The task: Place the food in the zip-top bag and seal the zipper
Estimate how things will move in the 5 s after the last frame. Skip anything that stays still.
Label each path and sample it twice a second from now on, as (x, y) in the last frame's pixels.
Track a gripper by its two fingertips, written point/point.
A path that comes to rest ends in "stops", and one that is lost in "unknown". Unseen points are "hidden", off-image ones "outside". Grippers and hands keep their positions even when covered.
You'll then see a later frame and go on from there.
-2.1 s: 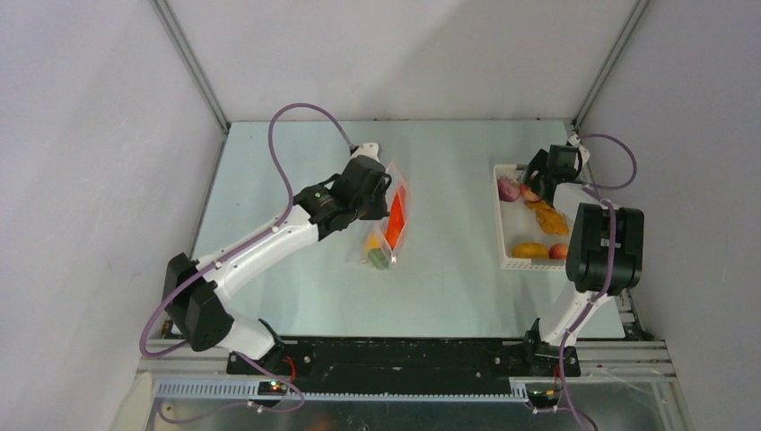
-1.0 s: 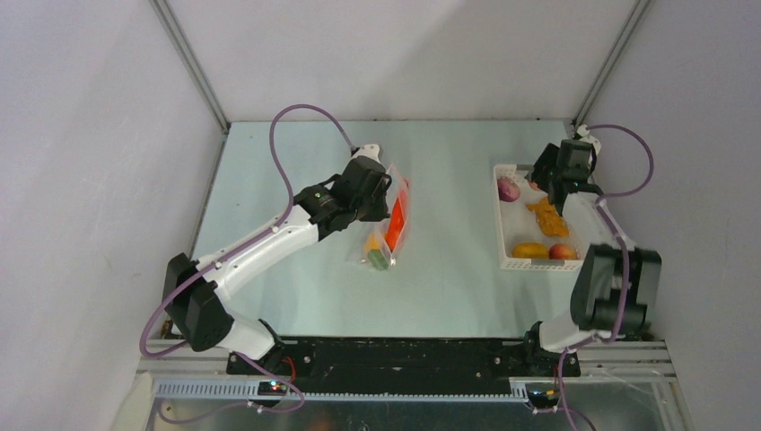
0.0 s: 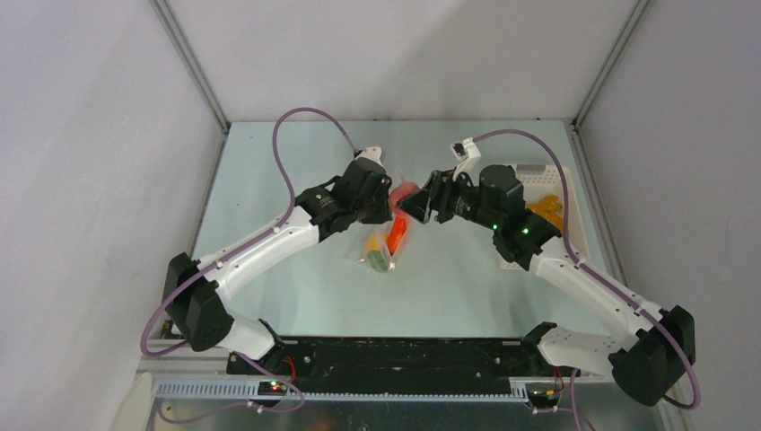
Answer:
clear zip-top bag: (385, 225) (385, 226) (382, 227) (382, 227) (384, 226) (386, 224) (385, 223) (384, 208) (380, 211) (393, 226) (394, 224)
pink-red peach: (404, 196) (404, 198) hidden hidden (389, 240) (386, 242) (385, 240) (377, 237) (371, 240) (387, 252) (388, 250)
orange carrot: (398, 224) (397, 224) (391, 224) (392, 224) (394, 219) (395, 217) (392, 213) (388, 200) (381, 206) (398, 216) (398, 216)
left gripper: (391, 218)/(389, 220) (392, 219)/(390, 221) (390, 217)/(388, 219) (389, 217)/(386, 219) (389, 216)/(387, 219) (390, 214)/(388, 218) (388, 214)/(385, 217) (357, 196)/(355, 200) (359, 198)/(357, 202) (387, 208)/(385, 212) (392, 205)/(390, 210)
right gripper: (398, 204)/(419, 221) (396, 205)/(412, 220) (390, 218)/(403, 233) (391, 217)/(406, 236) (403, 215)/(416, 229) (421, 206)/(433, 221) (407, 212)/(415, 223) (412, 200)/(416, 204) (415, 201)/(420, 207) (444, 205)/(459, 215) (498, 179)/(518, 195)

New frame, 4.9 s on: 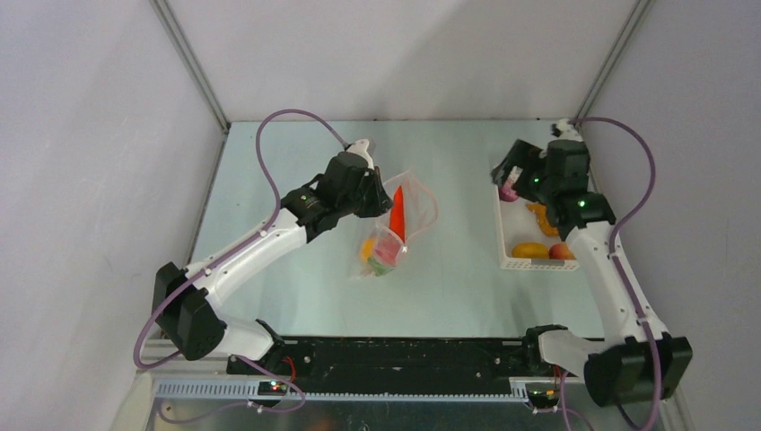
purple onion: (508, 189) (508, 189) (508, 190) (509, 189) (512, 165) (458, 172) (404, 194) (403, 220) (402, 228) stops
right gripper: (493, 179)/(514, 193) (512, 180)/(531, 200) (507, 181)/(526, 203) (502, 183)/(519, 202) (504, 168)/(519, 184) (449, 183)/(464, 201) (396, 206)/(413, 224) (398, 220)/(421, 228) (417, 206)/(429, 222) (473, 199)/(490, 213) (516, 209)/(536, 224)

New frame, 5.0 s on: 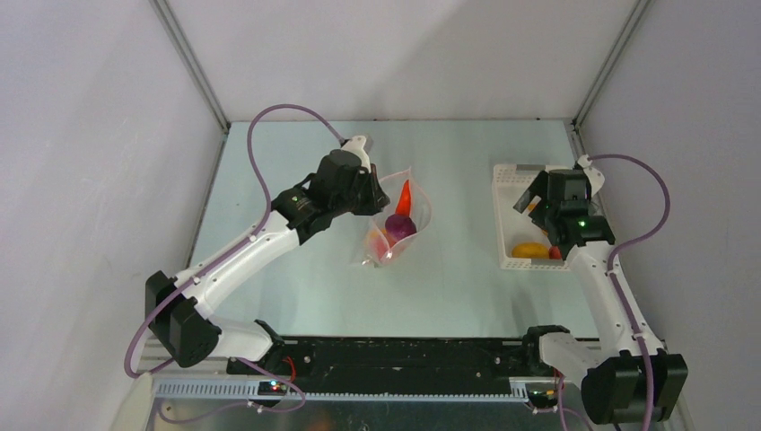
lumpy orange food piece: (548, 217) (548, 217) (548, 215) (548, 212) (549, 208) (549, 207) (547, 205) (547, 203) (546, 202) (544, 201) (552, 191)
right gripper: (515, 208)/(535, 224) (522, 214)/(541, 229) (524, 205)/(548, 228) (526, 194)/(556, 225) (529, 193)/(564, 224) (533, 189)/(568, 223) (527, 193)/(555, 208) (528, 204)/(551, 203) (532, 208)/(549, 205) (534, 206)/(546, 204) (544, 195)/(556, 201)

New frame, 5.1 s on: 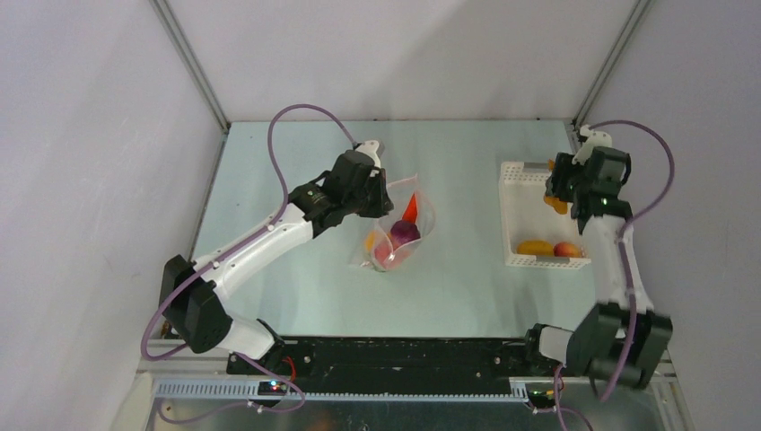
lumpy orange food piece: (555, 187) (462, 195) (404, 203) (388, 205) (391, 208) (395, 213) (398, 217) stops
orange carrot: (409, 217) (409, 217) (400, 207) (396, 205) hidden hidden (403, 208) stops
right gripper: (547, 192)/(559, 200) (453, 201)/(460, 210) (393, 209)/(408, 223) (377, 211)/(395, 227) (378, 212)/(399, 233) (429, 196)/(442, 214) (477, 181)/(482, 197) (515, 205)/(543, 218) (525, 227)/(564, 240) (524, 235)/(564, 240) (524, 242)/(564, 239)

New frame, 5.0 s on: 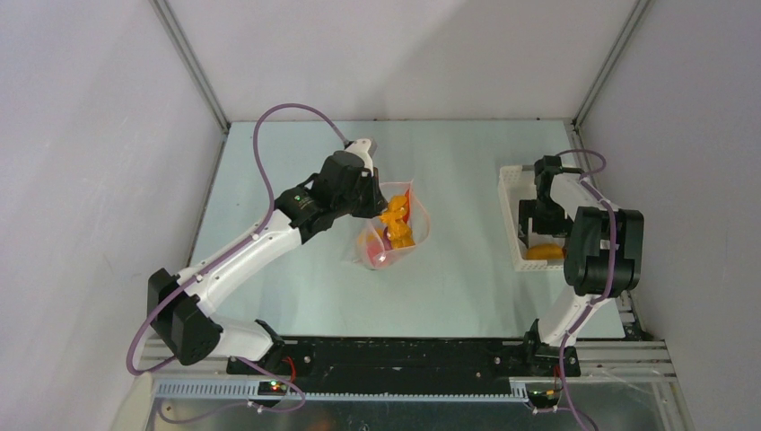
yellow mango: (545, 251) (547, 252) (546, 253) (547, 249) (543, 240) (541, 233) (540, 226) (536, 219) (497, 202) (420, 210) (395, 218)
right gripper: (523, 243)/(564, 240) (532, 235)/(567, 230) (529, 243)/(568, 233) (533, 254)/(565, 237) (537, 253)/(556, 236) (536, 246)/(553, 230) (533, 237)/(552, 222) (529, 229)/(548, 216) (489, 221)/(504, 212) (413, 232)/(433, 241) (395, 241)/(411, 239)

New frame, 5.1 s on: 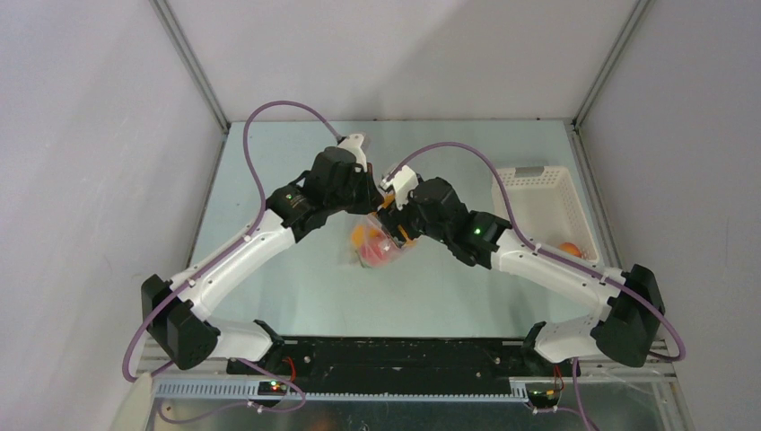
clear zip-top bag: (383, 221) (376, 222) (381, 223) (385, 222) (386, 220) (392, 217) stops
lumpy orange food piece: (388, 218) (372, 221) (377, 221) (383, 221) (384, 220) (390, 215) (394, 213) stops
yellow mango: (396, 219) (386, 235) (391, 235) (402, 234) (402, 232) (408, 226) stops
green and orange fruit: (363, 244) (357, 236) (359, 236) (362, 237) (363, 237) (370, 234) (372, 231) stops
left gripper: (383, 201)/(380, 206) (375, 205)/(373, 210) (379, 204)/(377, 208) (385, 201)/(383, 206) (385, 200)/(383, 205) (389, 195)/(387, 200) (394, 193)/(391, 198) stops
right gripper: (397, 243)/(411, 235) (391, 263)/(406, 250) (392, 259)/(410, 246) (416, 238)/(438, 231) (512, 200)/(533, 210) (555, 211)/(575, 226) (556, 213)/(578, 228) (537, 230)/(560, 231) (541, 248)/(571, 237) stops

